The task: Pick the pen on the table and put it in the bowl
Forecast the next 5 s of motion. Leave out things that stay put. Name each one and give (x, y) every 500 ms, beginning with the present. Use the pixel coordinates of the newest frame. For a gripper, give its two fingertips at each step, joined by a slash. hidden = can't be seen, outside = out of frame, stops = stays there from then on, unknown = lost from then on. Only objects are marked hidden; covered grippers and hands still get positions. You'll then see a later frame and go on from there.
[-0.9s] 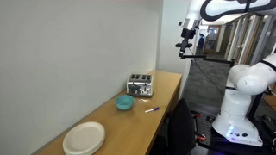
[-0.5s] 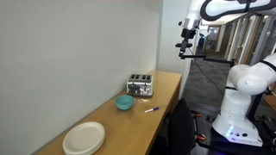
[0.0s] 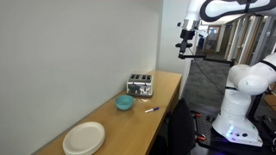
white pen with purple cap: (152, 110) (152, 110) (152, 110) (152, 110) (152, 110) (152, 110) (152, 110) (152, 110) (151, 109) (149, 107) (141, 98)
gripper: (180, 54)/(179, 58) (169, 68)/(170, 73) (159, 85)/(162, 92) (153, 94)/(157, 100) (148, 100)/(152, 105) (146, 104)/(151, 110) (146, 106)/(151, 112) (146, 108)/(150, 113) (146, 109)/(147, 111) (144, 109)/(145, 109) (136, 99)/(136, 100)

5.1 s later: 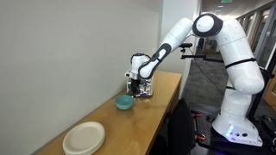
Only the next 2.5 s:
white pen with purple cap: (139, 95) (132, 96) (127, 99) (125, 104) stops
gripper: (134, 96)/(134, 97) (128, 97)/(128, 98) (123, 100)/(123, 101) (119, 99)/(121, 101) (122, 90)/(124, 95) (128, 82)/(127, 86)

